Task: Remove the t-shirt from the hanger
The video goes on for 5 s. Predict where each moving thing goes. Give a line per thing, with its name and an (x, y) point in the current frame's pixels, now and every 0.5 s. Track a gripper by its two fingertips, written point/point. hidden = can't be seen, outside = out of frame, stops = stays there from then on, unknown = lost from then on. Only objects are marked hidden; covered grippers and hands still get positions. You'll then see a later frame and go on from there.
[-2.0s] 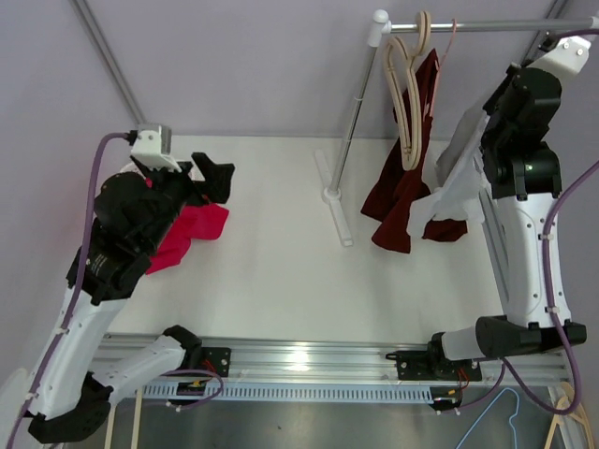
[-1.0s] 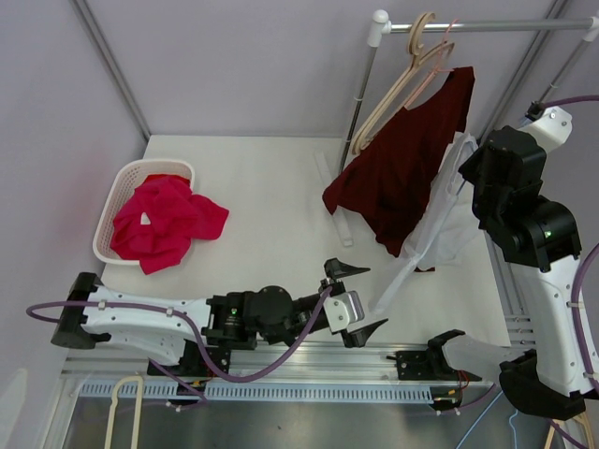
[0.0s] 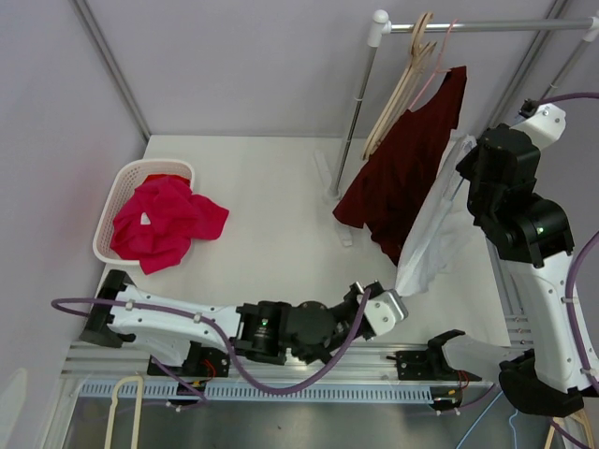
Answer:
white t-shirt: (440, 223) (423, 243) (414, 235) (397, 219) (320, 141) (133, 147) (139, 165) (166, 200) (163, 206) stops
dark red t-shirt: (403, 170) (402, 170) (401, 170) (402, 170) (402, 171) (401, 174) (402, 182) (403, 184) (404, 182) (403, 174) (403, 174)
blue wire hanger: (457, 189) (461, 180) (465, 180) (484, 173) (500, 115) (494, 98) (491, 92) (485, 98) (496, 98) (489, 94) (494, 94)
robot's left gripper: (403, 289)/(403, 289) (380, 338)/(380, 338) (378, 231)/(378, 231) (383, 248)/(383, 248) (235, 27)/(235, 27) outside (104, 34)/(104, 34) (148, 150)/(148, 150) (148, 194)/(160, 164) (127, 148)/(153, 122) (176, 125)/(213, 122)
robot's right gripper: (480, 149)/(480, 149) (490, 135)/(490, 135) (471, 137)/(471, 137) (512, 126)/(512, 126) (529, 71)/(529, 71) (512, 55)/(512, 55) (504, 53)/(504, 53) (495, 67)/(495, 67) (494, 75)/(501, 77) (495, 66)/(521, 72) (470, 54)/(494, 59)

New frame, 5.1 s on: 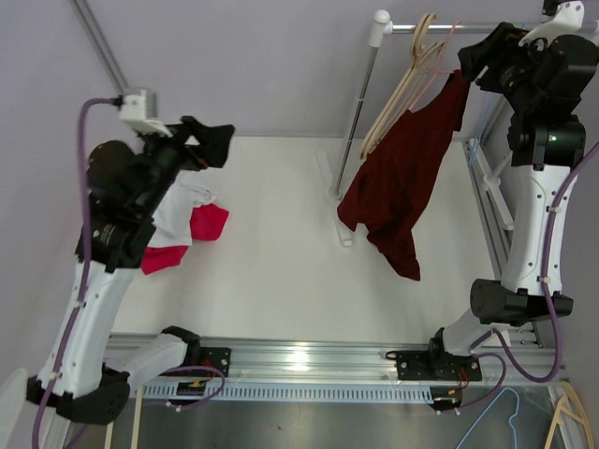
dark red t-shirt: (403, 174) (403, 174) (403, 174) (405, 174) (406, 184) (407, 178) (413, 167) (402, 196) (395, 213) (394, 217) (392, 243)
blue wire hanger: (494, 94) (507, 94) (507, 90) (502, 92) (500, 92) stops
pink wire hanger: (427, 89) (427, 89) (427, 89) (430, 89) (440, 89) (444, 83) (450, 97) (430, 116) (419, 122) (422, 122) (431, 128)
robot's left gripper: (198, 125)/(234, 126) (277, 145)/(309, 155) (281, 145)/(313, 156) (280, 144)/(312, 156) (279, 144)/(311, 155) (281, 144)/(313, 157) (288, 155)/(322, 175) (344, 207)/(372, 241) (362, 217)/(391, 247) (379, 232)/(379, 232) (390, 315)/(390, 315)
robot's right gripper: (462, 52)/(486, 56) (412, 76)/(432, 81) (416, 77)/(437, 81) (433, 68)/(451, 72) (442, 71)/(445, 71) (452, 59)/(452, 59) (466, 61)/(466, 61) (438, 94)/(438, 94) (431, 94)/(431, 94) (434, 94)/(434, 94) (449, 94)/(449, 94)

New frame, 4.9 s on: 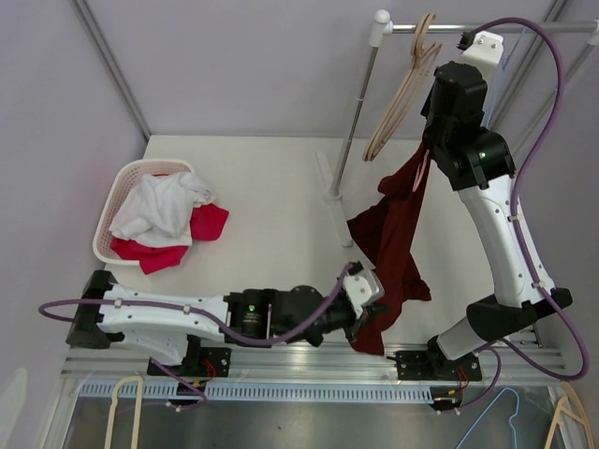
dark red t-shirt: (391, 243) (394, 239) (380, 238) (319, 151) (159, 145) (149, 156) (162, 188) (177, 204) stops
pink wire hanger: (431, 128) (430, 129) (443, 126) (458, 99) (462, 85) (451, 91) (446, 92) (448, 87) (452, 85) (448, 90) (451, 92)
robot's left gripper: (389, 306)/(389, 306) (387, 270)/(387, 270) (373, 249)/(373, 249) (259, 68)/(259, 68) (117, 22)/(117, 22) (78, 50)/(78, 50) (91, 112)/(91, 112) (131, 157)/(132, 156) (161, 188)/(165, 182) (163, 199)/(177, 183) (127, 170)/(153, 146)
robot's right gripper: (449, 92)/(449, 92) (437, 100)/(437, 100) (451, 91)/(451, 91) (469, 62)/(469, 62) (472, 48)/(472, 48) (456, 58)/(456, 58) (448, 62)/(461, 64) (466, 38)/(509, 49) (507, 27)/(557, 40) (485, 42)/(531, 54) (476, 45)/(521, 55)

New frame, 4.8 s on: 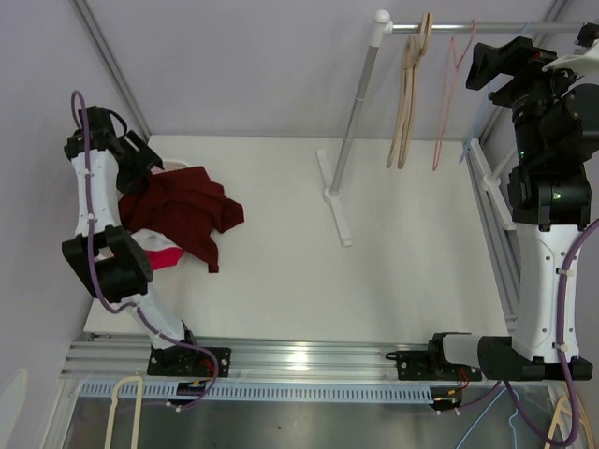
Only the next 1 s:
robot's left gripper: (142, 189)/(162, 169) (126, 147)/(160, 126) (176, 188)/(208, 185)
robot's right gripper: (481, 44)/(526, 55) (435, 65)/(476, 69) (381, 159)/(415, 155)

